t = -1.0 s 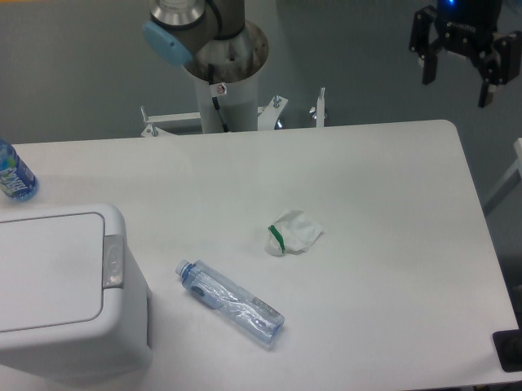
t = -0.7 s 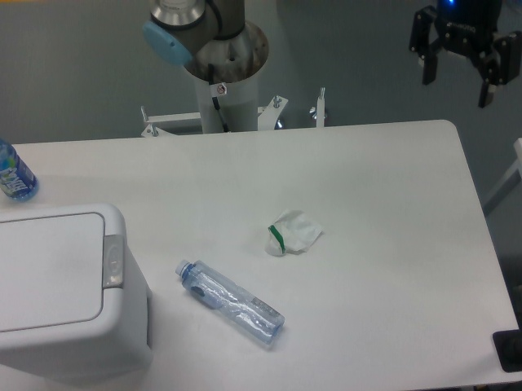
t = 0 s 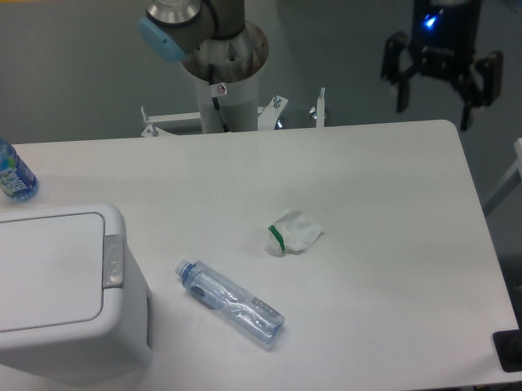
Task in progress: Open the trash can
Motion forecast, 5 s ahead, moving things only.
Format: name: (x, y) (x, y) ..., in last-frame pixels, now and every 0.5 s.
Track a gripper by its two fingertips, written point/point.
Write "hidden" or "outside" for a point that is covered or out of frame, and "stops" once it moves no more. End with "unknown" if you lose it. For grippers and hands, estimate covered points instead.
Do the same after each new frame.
gripper: (465, 125)/(405, 109) (401, 167)/(336, 158) (288, 218)/(224, 207) (224, 245)/(160, 230) (190, 273)/(125, 258) (183, 277)/(119, 261) (182, 278)/(119, 262) (180, 279)/(117, 264) (181, 280)/(118, 264) (181, 281)/(118, 265) (184, 280)/(113, 262)

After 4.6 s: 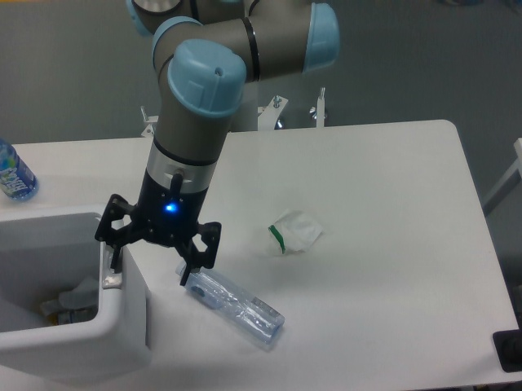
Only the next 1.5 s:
gripper: (181, 281)/(118, 265) (214, 276)/(141, 262) (363, 235)/(286, 238) (457, 196)/(383, 190)

